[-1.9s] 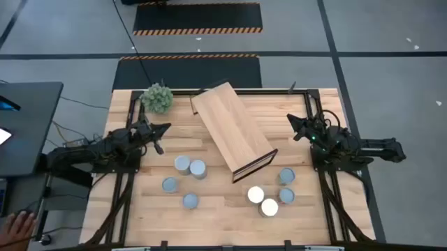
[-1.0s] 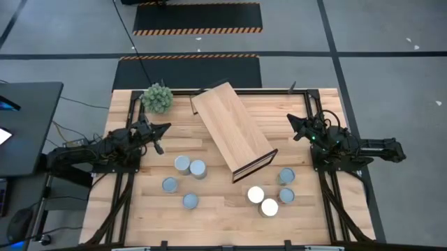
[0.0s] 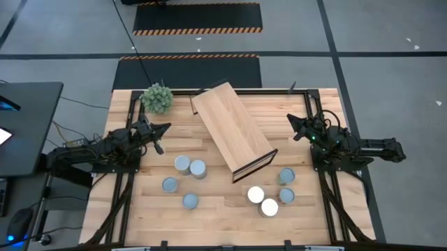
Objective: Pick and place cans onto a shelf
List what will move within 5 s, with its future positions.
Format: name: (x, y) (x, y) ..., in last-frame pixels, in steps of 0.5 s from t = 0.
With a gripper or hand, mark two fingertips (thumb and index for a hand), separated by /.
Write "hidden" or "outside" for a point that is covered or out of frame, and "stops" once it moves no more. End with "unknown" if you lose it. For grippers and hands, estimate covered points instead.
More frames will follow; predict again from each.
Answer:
robot's left gripper: (171, 124)/(171, 124) (169, 121)/(169, 121) (167, 120)/(167, 120) (162, 116)/(162, 116) (167, 118)/(167, 120) (169, 133)/(172, 141) (161, 150)/(165, 158) (163, 159)/(167, 171) (168, 156)/(174, 173) (178, 154)/(184, 170) (182, 152)/(188, 168)

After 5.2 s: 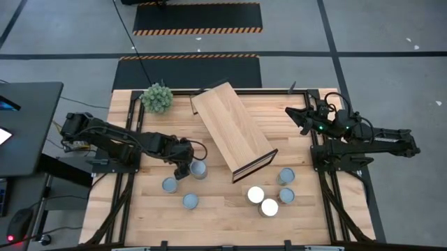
tall silver-topped can: (183, 165) (187, 155) (189, 142) (201, 122) (216, 98) (223, 91) (223, 92) (221, 92) (222, 94) (222, 94) (221, 90)
human hand: outside outside outside outside outside (219, 243)/(198, 236) (219, 244)/(198, 235) (220, 246)/(199, 232) (221, 248)/(203, 233) (220, 249)/(205, 231) (217, 249)/(201, 228)
robot's left gripper: (182, 153)/(187, 167) (183, 143)/(187, 156) (185, 132)/(188, 145) (186, 111)/(189, 126) (211, 84)/(214, 99) (221, 79)/(223, 93) (220, 80)/(223, 94) (219, 78)/(222, 95) (222, 81)/(223, 98) (224, 80)/(223, 97) (220, 73)/(218, 91)

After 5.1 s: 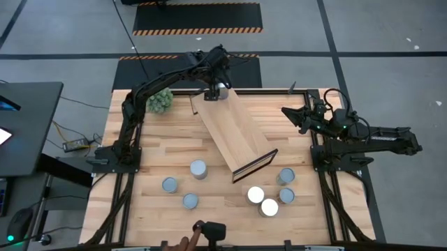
tall silver-topped can: (221, 89) hidden hidden (203, 96) (202, 96) (201, 97) (206, 94) (215, 90) (222, 87) stops
human hand: (217, 249)/(199, 227) outside outside outside outside outside outside (191, 248)/(171, 233) (195, 245)/(177, 229) stops
robot's left gripper: (218, 72)/(218, 90) (216, 78)/(218, 96) (210, 93)/(214, 112) (208, 90)/(213, 108) (198, 81)/(205, 99) (187, 89)/(192, 105) (191, 79)/(197, 96) (198, 68)/(205, 85) (206, 66)/(213, 82) (204, 71)/(210, 87) (204, 71)/(212, 87)
robot's right gripper: (281, 109)/(281, 108) (281, 109)/(282, 107) (281, 111)/(281, 110) (281, 113)/(280, 111) (281, 111)/(281, 109) (282, 109)/(282, 108) (282, 109)/(282, 108) (282, 109)/(282, 108) (282, 109)/(282, 107) (265, 108)/(266, 107) (248, 92)/(250, 91)

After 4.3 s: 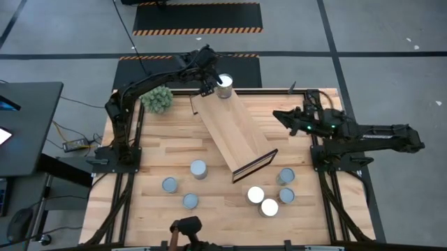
human hand: (194, 245)/(175, 229) (195, 246)/(176, 231) (196, 246)/(177, 232) (198, 247)/(179, 233) (200, 246)/(182, 232) (201, 245)/(182, 231) (198, 245)/(178, 231) (200, 248)/(182, 235) (204, 250)/(186, 235) outside outside
robot's left gripper: (203, 67)/(210, 84) (204, 71)/(211, 87) (205, 71)/(212, 86) (208, 75)/(215, 90) (209, 69)/(217, 85) (209, 70)/(217, 85) (206, 72)/(213, 87) (204, 82)/(209, 98) (211, 78)/(217, 93) (212, 78)/(219, 94) (205, 87)/(211, 103)
robot's right gripper: (272, 112)/(272, 111) (255, 99)/(256, 98) (241, 86)/(243, 84) (233, 79)/(235, 78) (231, 81)/(233, 79) (231, 87)/(233, 85) (231, 87)/(233, 85) (238, 84)/(240, 82) (247, 85)/(249, 82) (251, 81)/(253, 79) (258, 91)/(260, 88)

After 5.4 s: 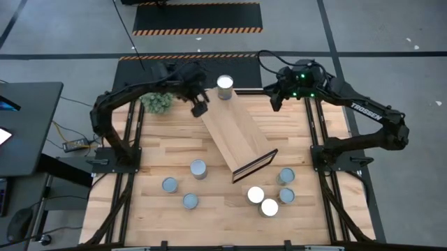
tall can with blue label: (198, 169) (198, 169) (198, 169) (198, 169) (199, 169) (200, 167) (200, 164) (200, 164) (199, 161) (196, 139) (196, 113)
robot's left gripper: (196, 94)/(205, 110) (188, 125)/(193, 144) (177, 151)/(185, 167) (184, 166)/(192, 180) (191, 168)/(197, 182) (196, 165)/(204, 179) (197, 160)/(205, 172) (197, 160)/(204, 170) (196, 156)/(202, 168) (193, 137)/(199, 147) (193, 107)/(200, 116)
robot's right gripper: (261, 91)/(263, 89) (260, 99)/(261, 96) (258, 102)/(260, 99) stops

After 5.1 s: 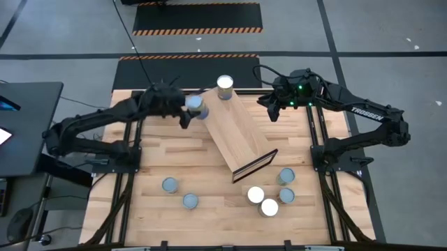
tall can with blue label: (197, 107) (204, 100) (201, 101) (200, 100) (200, 99) (200, 99) (200, 97) stops
robot's left gripper: (195, 103)/(201, 113) (201, 96)/(205, 107) (199, 97)/(201, 108) (198, 94)/(200, 106) (198, 93)/(201, 107) (197, 90)/(200, 106) (201, 86)/(204, 102) (202, 83)/(206, 99) (203, 79)/(208, 96) (205, 81)/(210, 98) (207, 78)/(212, 96)

